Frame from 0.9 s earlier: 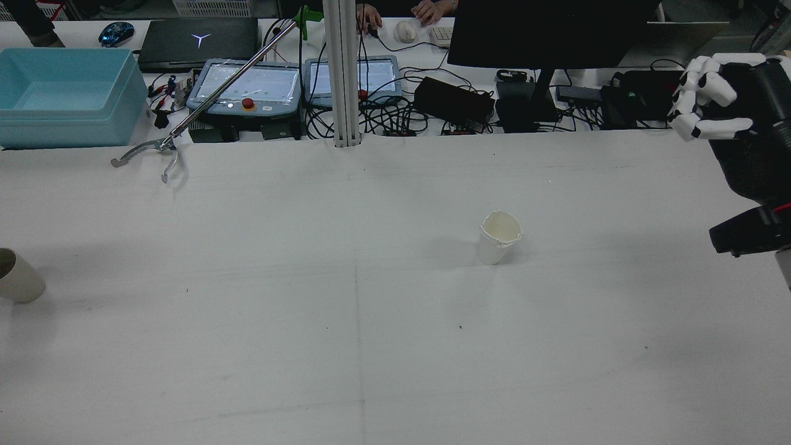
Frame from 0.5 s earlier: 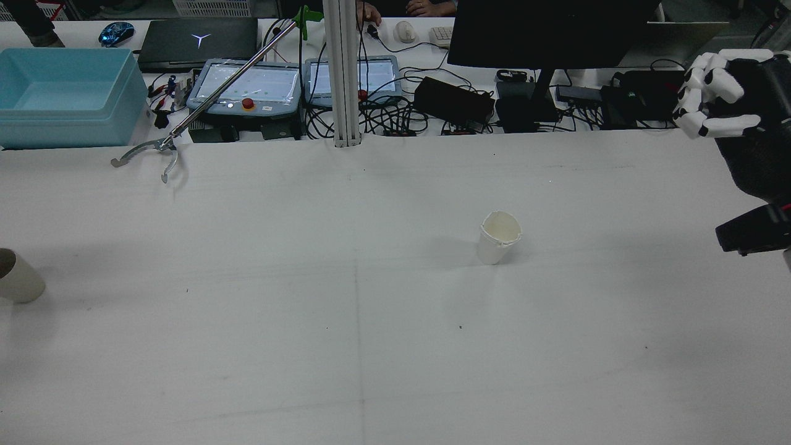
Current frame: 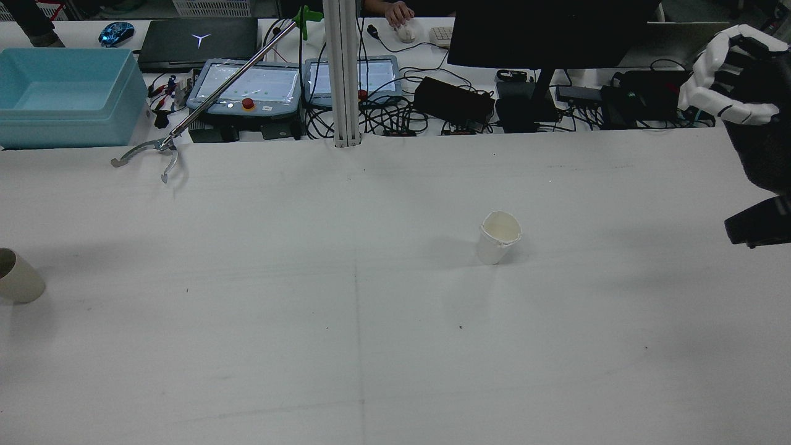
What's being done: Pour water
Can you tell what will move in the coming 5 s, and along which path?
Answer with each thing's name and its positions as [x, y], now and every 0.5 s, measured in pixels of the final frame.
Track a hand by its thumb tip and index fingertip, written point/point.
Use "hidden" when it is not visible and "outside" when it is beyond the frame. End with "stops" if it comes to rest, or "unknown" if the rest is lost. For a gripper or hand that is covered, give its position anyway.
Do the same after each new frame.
left robot hand: outside outside outside outside outside outside [1, 313]/[18, 209] [5, 318]/[29, 216] [7, 316]/[39, 225] [7, 302]/[37, 228] [6, 293]/[33, 228]
right robot hand: [687, 91]/[700, 84] [661, 111]/[711, 13] [649, 118]/[706, 0] [635, 123]/[692, 0] [633, 125]/[682, 3] [633, 127]/[675, 6] [632, 129]/[670, 10] [630, 131]/[664, 14] [626, 136]/[658, 19] [617, 144]/[645, 32] [591, 171]/[614, 69]

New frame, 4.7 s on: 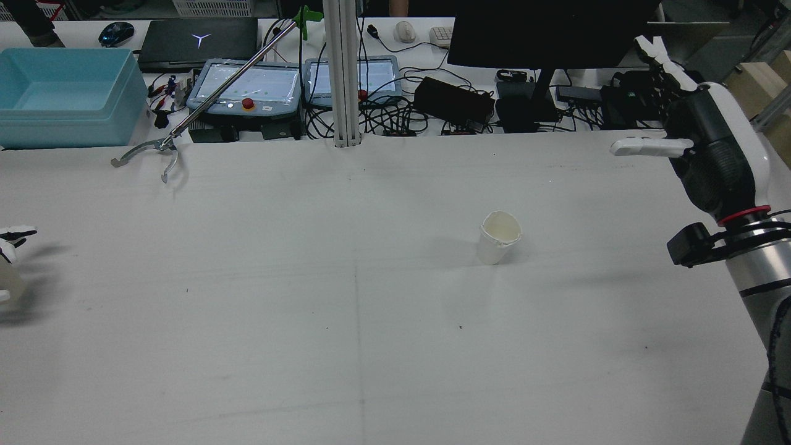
white paper cup: [499, 237] [499, 237] [499, 237] [499, 237] [499, 236] [499, 236] [499, 235] [501, 239] [507, 216] [513, 193] [518, 176]
beige cup: [2, 283] [1, 282] [0, 280] hidden hidden hidden hidden hidden hidden hidden [178, 237]
left robot hand: [7, 295]/[36, 230] [4, 290]/[30, 226] [1, 285]/[24, 222] [0, 285]/[20, 222] [0, 287]/[17, 225] [0, 289]/[15, 227] [0, 290]/[14, 229] [8, 289]/[21, 228] [78, 279]/[96, 221] [148, 269]/[171, 215] [199, 262]/[225, 210]
right robot hand: [612, 148]/[638, 38] [571, 192]/[591, 98] [529, 236]/[544, 158] [505, 252]/[517, 182] [498, 257]/[507, 188] [490, 258]/[496, 197] [480, 257]/[483, 208] [476, 253]/[482, 228] [481, 227]/[488, 203] [485, 202]/[495, 179] [488, 183]/[499, 161]

